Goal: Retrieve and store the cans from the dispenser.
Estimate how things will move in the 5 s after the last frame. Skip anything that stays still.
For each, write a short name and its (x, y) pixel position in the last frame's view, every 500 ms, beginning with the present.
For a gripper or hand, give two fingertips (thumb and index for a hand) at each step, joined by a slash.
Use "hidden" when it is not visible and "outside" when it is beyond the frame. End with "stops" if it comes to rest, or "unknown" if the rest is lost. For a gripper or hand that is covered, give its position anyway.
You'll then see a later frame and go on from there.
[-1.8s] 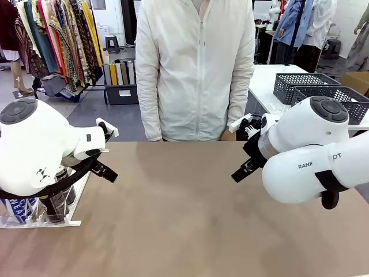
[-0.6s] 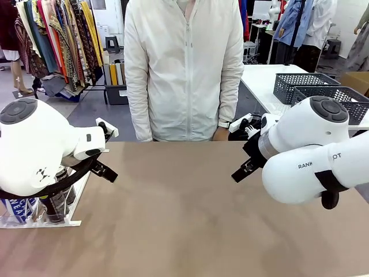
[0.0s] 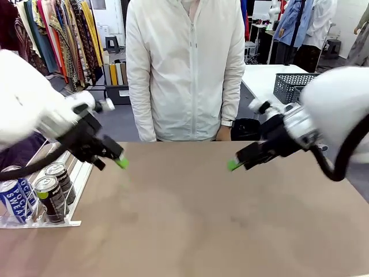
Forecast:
dark gray plastic basket: (331, 105) (331, 105) (331, 105) (331, 105) (338, 118) (305, 157) (300, 173) (302, 177) stops
hand on the left: outside outside (304, 104)/(308, 113) (314, 99)/(323, 108) (316, 106)/(323, 113) (268, 123)/(268, 137) (249, 128)/(248, 144) (204, 139)/(202, 151) (164, 150)/(160, 159) (153, 153)/(149, 162) outside
hand on the right: (217, 140)/(220, 149) (237, 132)/(238, 140) (281, 98)/(286, 101) (297, 86)/(304, 85) (306, 94)/(316, 92) (299, 123)/(312, 121) (291, 130)/(306, 130) (250, 136)/(259, 141) (217, 140)/(220, 149) (212, 143)/(216, 151) (216, 142)/(220, 151)
robot's left gripper: (125, 168)/(105, 169) (33, 97)/(27, 116) outside outside outside outside outside outside (8, 177)/outside (18, 189)/outside (22, 192)/outside
robot's right gripper: (246, 168)/(230, 168) (326, 130)/(323, 109) outside outside stops

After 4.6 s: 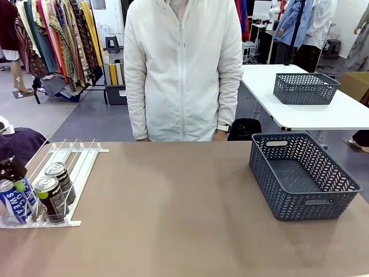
blue Pocari Sweat can: (16, 201) (16, 201) (14, 202) (14, 202) (14, 189) hidden hidden (86, 155) (140, 165) (178, 181) (184, 194)
blue Pocari Sweat can: (20, 187) (20, 187) (20, 187) (20, 187) (18, 190) (11, 202) stops
hand on the left: (152, 153)/(148, 162) outside outside outside (188, 152)/(184, 160) (178, 151)/(174, 160) (175, 152)/(171, 161) (174, 153)/(170, 161) outside outside outside
hand on the right: (213, 143)/(216, 152) (217, 142)/(221, 151) (225, 142)/(228, 151) (238, 145)/(241, 154) (248, 145)/(251, 154) (235, 144)/(238, 153) stops
robot's left gripper: (20, 190)/outside (22, 191)/outside (18, 194)/outside (19, 194)/outside (16, 182)/outside outside outside (26, 151)/(5, 152) (153, 155)/(136, 152) (199, 195)/(183, 186) (196, 204)/(181, 194)

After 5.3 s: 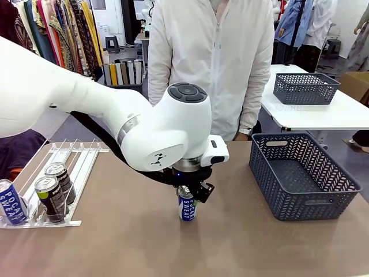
blue Pocari Sweat can: (187, 202) (187, 200) (187, 200) (187, 200) (232, 173) (277, 147) (291, 150) (293, 154) stops
hand on the left: outside outside outside (199, 153)/(190, 160) (240, 140)/(239, 146) (282, 126)/(288, 132) (290, 130)/(299, 132) (270, 136)/(277, 139) (238, 141)/(240, 146) (205, 146)/(202, 154) (186, 149)/(182, 158)
hand on the right: (233, 144)/(236, 153) (234, 144)/(237, 153) (234, 144)/(237, 152) (233, 143)/(236, 151) (238, 141)/(241, 149) (243, 139)/(246, 148) (249, 139)/(253, 147) (253, 140)/(256, 148) (254, 141)/(258, 149) (256, 143)/(259, 151) (250, 144)/(253, 153)
robot's left gripper: (196, 203)/(181, 193) (202, 199)/(178, 185) (196, 171)/(168, 159) (102, 120)/(78, 123) outside outside outside outside outside outside outside

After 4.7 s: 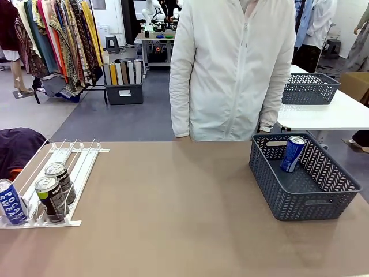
blue Pocari Sweat can: (11, 202) (11, 202) (11, 202) (11, 202) (11, 202) (11, 201) hidden hidden hidden (33, 128) (119, 138)
hand on the left: (192, 148)/(187, 158) (183, 149)/(178, 158) (168, 152)/(163, 160) outside outside outside outside outside outside outside outside
hand on the right: (257, 144)/(259, 152) (246, 145)/(249, 154) (229, 148)/(232, 156) (230, 148)/(233, 156) stops
robot's left gripper: outside (7, 177)/outside (19, 190)/outside (19, 198)/outside (14, 201)/outside (13, 201)/outside (1, 182)/outside outside outside (6, 131)/outside (123, 140)/(110, 138)

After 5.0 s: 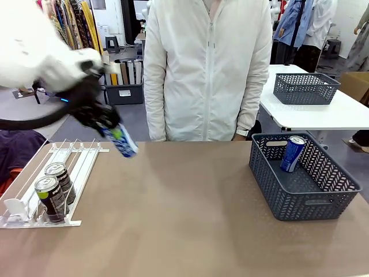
blue Pocari Sweat can: (119, 138) (181, 185) (185, 189) (185, 189) (185, 189) (185, 189) (212, 169) (240, 148) (256, 144) (266, 151) (272, 155)
hand on the left: outside outside outside outside outside (188, 107)/(182, 110) (214, 112)/(213, 116) (241, 116)/(244, 122) (243, 118)/(247, 124) (229, 118)/(230, 125) (206, 127)/(204, 133)
hand on the right: (232, 146)/(235, 155) (232, 146)/(235, 155) (232, 146)/(235, 155) (231, 146)/(234, 155) (229, 145)/(232, 154) (228, 145)/(231, 154) (233, 141)/(236, 150) (238, 137)/(242, 145) (245, 138)/(248, 146) (251, 141)/(254, 149) (255, 143)/(258, 151)
robot's left gripper: (123, 140)/(110, 138) (182, 187)/(170, 178) (188, 195)/(176, 186) (190, 194)/(175, 183) (194, 184)/(172, 170) (165, 137)/(143, 131) (61, 89)/(44, 103) outside outside outside (2, 111)/outside

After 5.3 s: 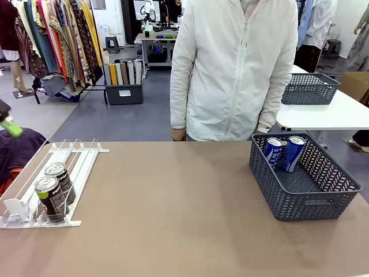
blue Pocari Sweat can: (293, 154) (293, 154) (293, 154) (288, 150) (291, 124) (300, 105) (310, 99) stops
blue Pocari Sweat can: (272, 155) (272, 155) (272, 155) (269, 152) (282, 129) (301, 110) (317, 103) stops
black can with green patch: (51, 200) (51, 200) (51, 200) (51, 200) (51, 200) (51, 199) (50, 199) (42, 178) (34, 156) (28, 140) (27, 131)
black and silver can: (61, 184) (61, 184) (61, 184) (61, 184) (61, 184) (61, 184) (61, 184) (57, 190) (54, 196) (52, 199) (52, 199)
dark gray plastic basket: (302, 177) (302, 177) (302, 177) (301, 172) (309, 140) (321, 115) (332, 105) stops
hand on the left: (185, 140)/(181, 145) (197, 145)/(193, 153) (246, 130)/(243, 137) (255, 133)/(253, 152) (272, 119)/(279, 132) (299, 106)/(308, 114) (321, 100)/(330, 107) (270, 119)/(274, 126) (220, 137)/(219, 145) (190, 148)/(186, 157) outside
hand on the right: (254, 144)/(257, 152) (258, 135)/(258, 143) (296, 129)/(308, 132) (297, 131)/(305, 134) (283, 109)/(290, 111) (284, 94)/(292, 95) (293, 89)/(300, 88) (274, 108)/(280, 110) (255, 127)/(260, 132) (241, 139)/(244, 146) (234, 140)/(237, 148)
robot's left gripper: (17, 132)/outside (34, 175)/(3, 176) (48, 189)/(20, 188) (57, 188)/(28, 188) (62, 190)/(33, 191) (62, 191)/(34, 192) (60, 191)/(41, 192) (59, 189)/(39, 190) (45, 159)/(24, 159) (30, 119)/(9, 120) (28, 114)/(7, 117)

